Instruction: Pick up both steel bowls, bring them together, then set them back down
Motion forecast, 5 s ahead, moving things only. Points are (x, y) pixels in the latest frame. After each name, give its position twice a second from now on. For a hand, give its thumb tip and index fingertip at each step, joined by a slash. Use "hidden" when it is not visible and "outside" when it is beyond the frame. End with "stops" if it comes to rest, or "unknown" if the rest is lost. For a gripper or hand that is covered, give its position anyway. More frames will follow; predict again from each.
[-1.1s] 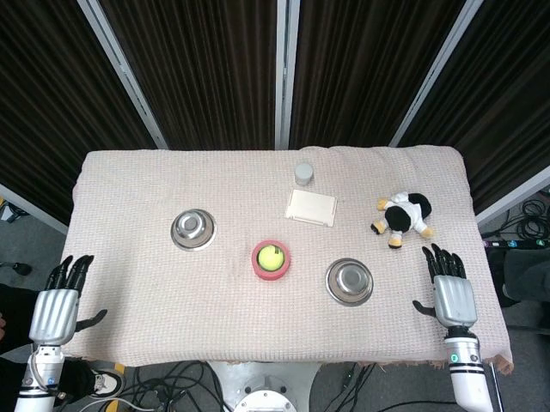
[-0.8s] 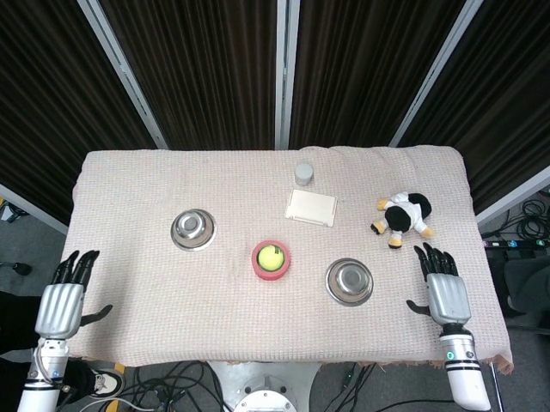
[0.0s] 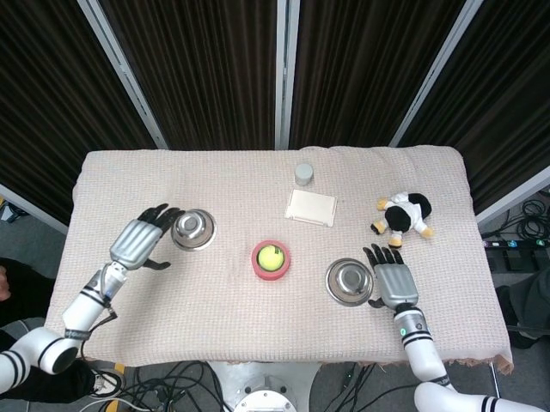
steel bowl: (193, 230) (193, 230) (193, 230) (193, 230) (193, 231) (195, 229) (196, 221) (194, 207) (222, 223) (255, 223) (249, 215)
steel bowl: (349, 282) (349, 282) (349, 282) (349, 282) (348, 281) (346, 277) (345, 266) (347, 237) (332, 225) (288, 220) (279, 214)
left robot hand: (169, 264)/(184, 211) (187, 257)/(209, 210) (189, 254)/(207, 211) (192, 254)/(210, 213) (193, 251)/(212, 212) (194, 249)/(210, 213) (197, 242)/(207, 204) (203, 233)/(198, 184) (232, 248)/(224, 195) (264, 252)/(261, 196) (259, 245)/(255, 187)
right robot hand: (369, 301)/(363, 248) (360, 300)/(355, 247) (354, 300)/(348, 249) (352, 300)/(345, 251) (349, 298)/(342, 250) (346, 294)/(342, 251) (345, 283)/(344, 244) (343, 261)/(352, 215) (326, 250)/(332, 201) (287, 248)/(285, 197) (278, 242)/(278, 190)

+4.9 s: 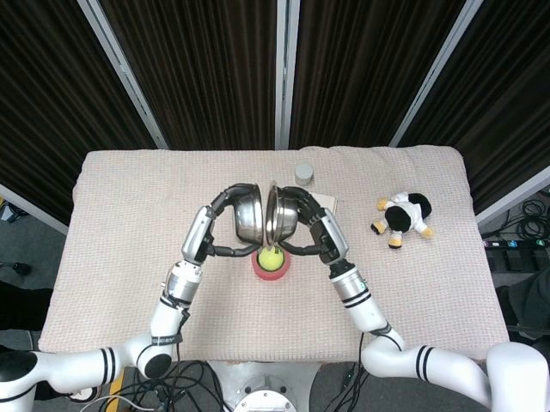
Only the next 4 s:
steel bowl: (249, 216) (250, 212) (200, 215) (186, 222) (194, 227) (187, 230) stops
steel bowl: (281, 215) (273, 211) (312, 228) (341, 266) (359, 289) (366, 288) stops
left robot hand: (259, 245)/(254, 188) (261, 242)/(257, 185) (212, 243)/(210, 191) (192, 246)/(195, 202) (194, 247)/(205, 210) (187, 249)/(202, 204) (180, 242)/(192, 191) (142, 275)/(138, 222) (112, 302)/(95, 247)
right robot hand: (280, 243)/(280, 191) (267, 240)/(267, 187) (311, 254)/(314, 203) (342, 289)/(346, 243) (359, 310)/(360, 270) (365, 313)/(364, 259) (370, 307)/(373, 251) (392, 292)/(403, 238) (409, 280)/(426, 227)

